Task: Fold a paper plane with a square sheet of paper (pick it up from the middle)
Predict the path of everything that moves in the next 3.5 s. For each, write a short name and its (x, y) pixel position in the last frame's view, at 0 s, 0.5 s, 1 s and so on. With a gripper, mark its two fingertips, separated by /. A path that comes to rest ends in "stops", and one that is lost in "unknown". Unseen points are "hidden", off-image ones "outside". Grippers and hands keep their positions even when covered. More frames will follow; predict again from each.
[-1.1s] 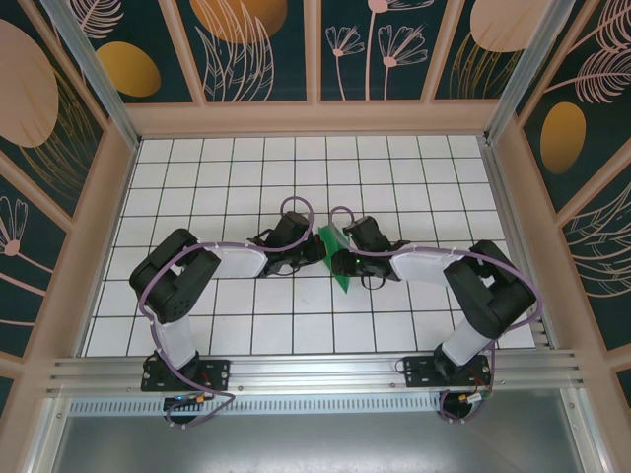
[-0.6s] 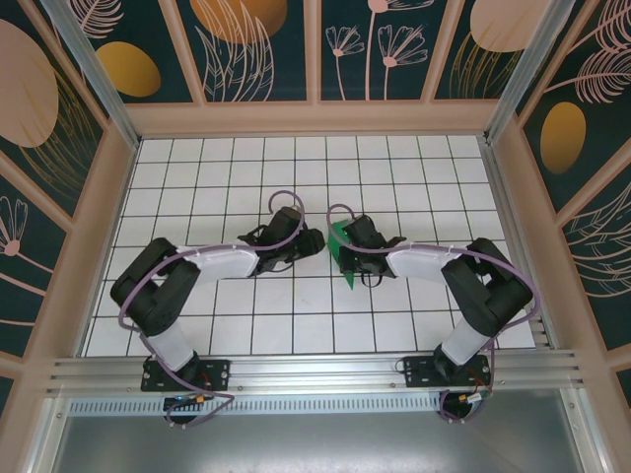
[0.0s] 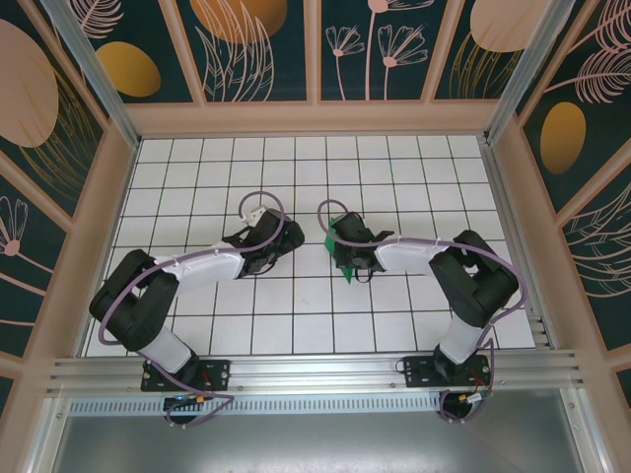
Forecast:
green paper plane: (342, 244) (341, 237) (329, 205) stops
robot's left gripper: (267, 247)/(294, 233) (254, 248)/(282, 232) (240, 243)/(269, 227) (239, 245)/(268, 230) (238, 240)/(268, 224) (198, 204)/(231, 188) (151, 234)/(185, 219) (159, 222)/(193, 211)
robot's right gripper: (343, 256)/(348, 256) (343, 244)/(345, 244) (329, 213)/(331, 213) (327, 216)/(333, 216) (322, 210)/(339, 212) (376, 167)/(408, 179) (445, 210)/(477, 227) (434, 209)/(467, 219)

